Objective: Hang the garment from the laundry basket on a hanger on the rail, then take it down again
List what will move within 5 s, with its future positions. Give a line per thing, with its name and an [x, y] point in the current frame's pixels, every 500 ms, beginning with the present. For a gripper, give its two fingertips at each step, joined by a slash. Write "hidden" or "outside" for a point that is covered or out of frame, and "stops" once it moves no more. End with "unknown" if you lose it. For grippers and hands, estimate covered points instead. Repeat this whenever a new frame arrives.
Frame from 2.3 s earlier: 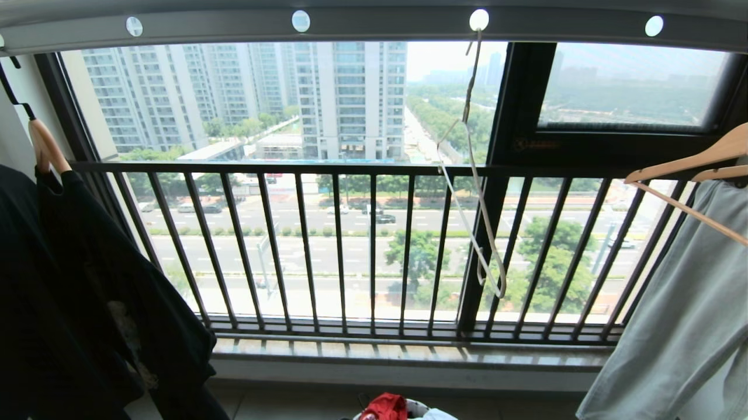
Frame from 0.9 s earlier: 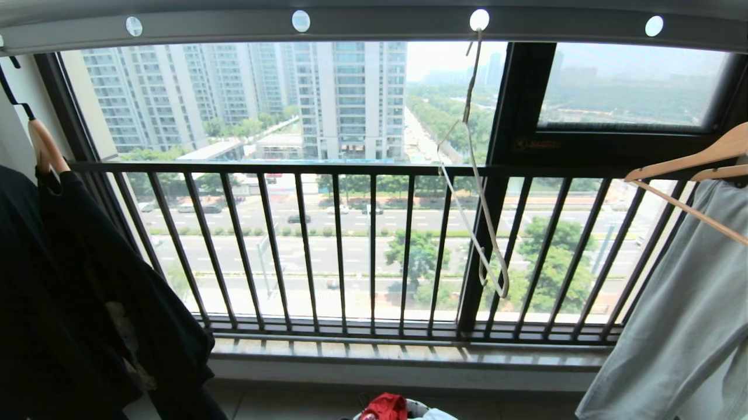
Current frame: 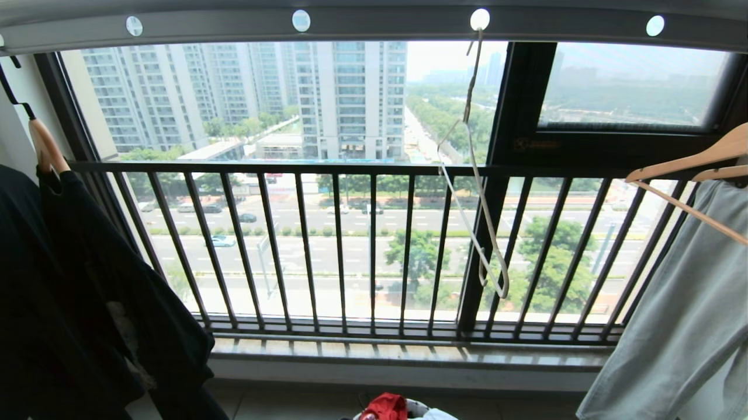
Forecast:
white wire hanger: [475, 187] [475, 187] [475, 187] [475, 187] [475, 187] [475, 187] [476, 186] [479, 184] [482, 182] [486, 178] [491, 174]
robot's right gripper: outside [659, 204]/[660, 204] [558, 204]/[560, 204] [517, 196]/[524, 194] [477, 187]/[531, 171] [435, 184]/[509, 164] [445, 198]/[521, 175] [462, 201]/[540, 177] [467, 202]/[544, 176] [448, 208]/[520, 181] [444, 206]/[513, 179]

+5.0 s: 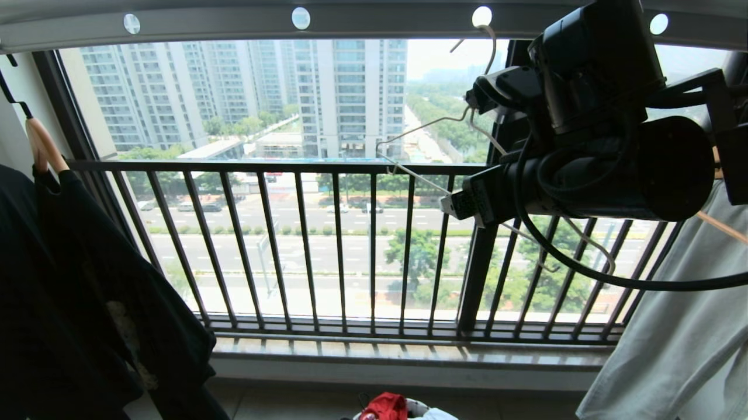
white wire hanger: [491, 174] [485, 173] [480, 172] [476, 171] [486, 165] [494, 156] [507, 152] [533, 158] [564, 192] [544, 256] [514, 289]
robot's right gripper: [444, 206]/[513, 179] [454, 204]/[497, 185] [472, 185]/[475, 184] [476, 183]/[479, 182] [486, 176]/[489, 175] [498, 168]/[502, 167] [506, 163]/[510, 161] [532, 161]/[536, 159] [583, 222]/[587, 220] [594, 338]/[596, 335] [539, 314]/[541, 310]

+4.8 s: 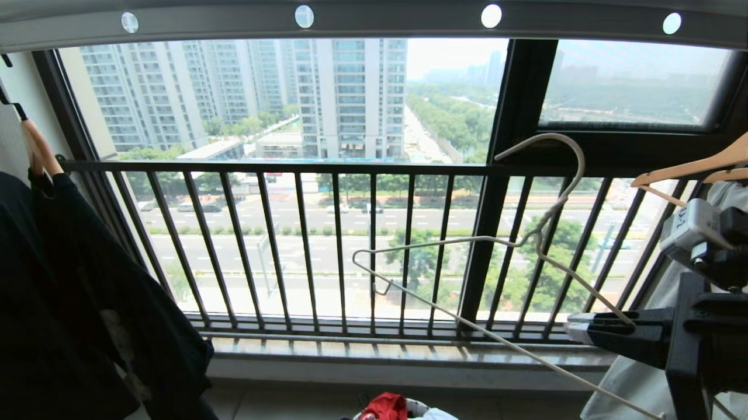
white wire hanger: [532, 294] [495, 286] [491, 290] [497, 286] [504, 285] [508, 284] [509, 282] [510, 280] [511, 279] [517, 273] [519, 271]
red garment: [385, 411] [385, 411] [385, 411] [385, 409] [385, 407] [383, 404] [383, 398] [382, 390] [382, 379] [381, 371] [381, 369]
robot's right gripper: [569, 328]/[570, 325] [507, 297]/[509, 295] [506, 306]/[508, 303] [513, 302]/[515, 299] [523, 305]/[525, 302] [528, 306]/[529, 303] [530, 305]/[531, 302] [529, 301]/[531, 299] [531, 301]/[532, 298] [533, 299]/[535, 296] [537, 296]/[538, 293]

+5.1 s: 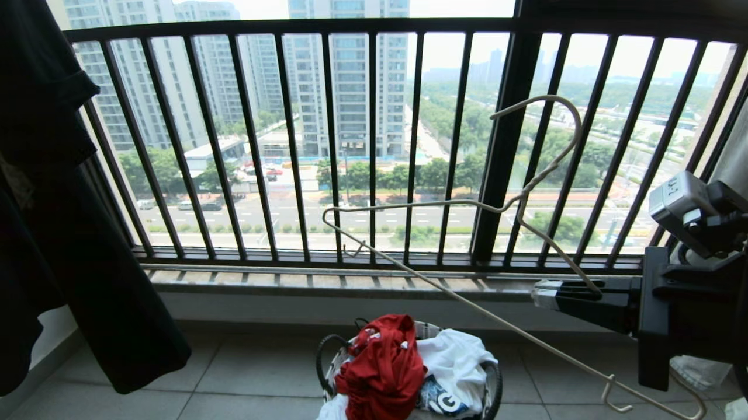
white wire hanger: [519, 271] [524, 265] [529, 262] [534, 256] [532, 247] [541, 239] [552, 228] [558, 222] [550, 226] [550, 223] [557, 208]
robot's left gripper: outside outside outside outside outside outside outside [54, 289]/[57, 289] [198, 259]/[200, 259] [301, 257]/[303, 257] [344, 282]/[348, 283]
robot's right gripper: [537, 296]/[539, 293] [541, 291]/[543, 288] [547, 286]/[548, 283] [548, 281]/[549, 279] [544, 272]/[546, 270] [554, 265]/[556, 263] [564, 260]/[566, 257] [569, 255]/[571, 252] [562, 256]/[564, 254] [557, 254]/[559, 252] [572, 231]/[574, 229]

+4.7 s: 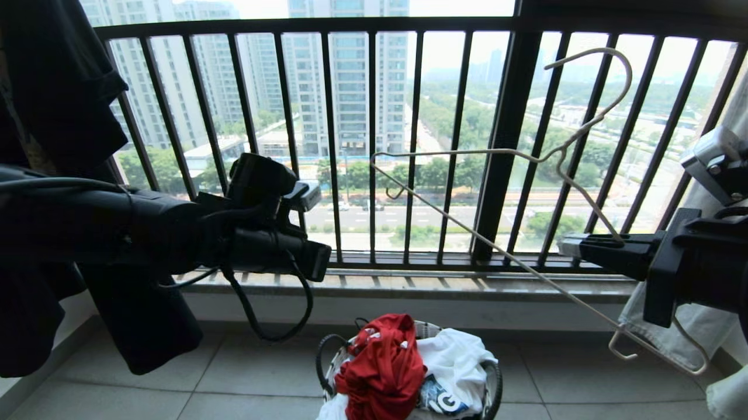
white wire hanger: [552, 220] [560, 202] [567, 189] [568, 188] [569, 187] [569, 186] [568, 184] stops
red garment: [381, 369] [381, 369] [381, 369] [381, 369] [381, 368] [381, 365] [381, 359] [381, 352] [382, 344] [383, 337] [383, 335]
robot's left gripper: [326, 259]/[327, 259] [343, 291]/[357, 296] [344, 306]/[375, 319] [352, 312]/[390, 328] [352, 318]/[392, 336] [351, 314]/[393, 333] [354, 308]/[397, 327] [350, 299]/[396, 319] [350, 294]/[398, 315] [348, 286]/[398, 307] [349, 285]/[400, 306]
robot's right gripper: [562, 246]/[564, 244] [573, 228]/[575, 226] [576, 219]/[578, 218] [576, 219]/[578, 217] [578, 218]/[580, 216] [578, 217]/[580, 216] [578, 215]/[580, 214] stops

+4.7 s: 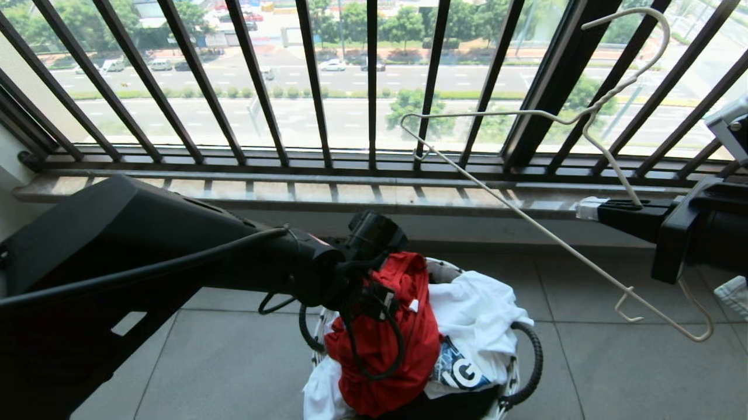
white wire hanger: [572, 180] [572, 180] [572, 180] [573, 179] [577, 175] [576, 176] [577, 176] [584, 172] stops
red garment: [383, 335] [383, 335] [383, 335] [383, 335] [376, 345] [364, 361] [362, 363] [359, 363] stops
robot's left gripper: [347, 286]/[397, 307] [349, 284]/[401, 304] [358, 288]/[397, 303] [369, 290]/[372, 291] [353, 322]/[355, 324] [287, 412]/[289, 414] [317, 391]/[324, 395] [315, 359]/[352, 379] [305, 333]/[358, 360] [329, 306]/[344, 313] [337, 283]/[338, 284]

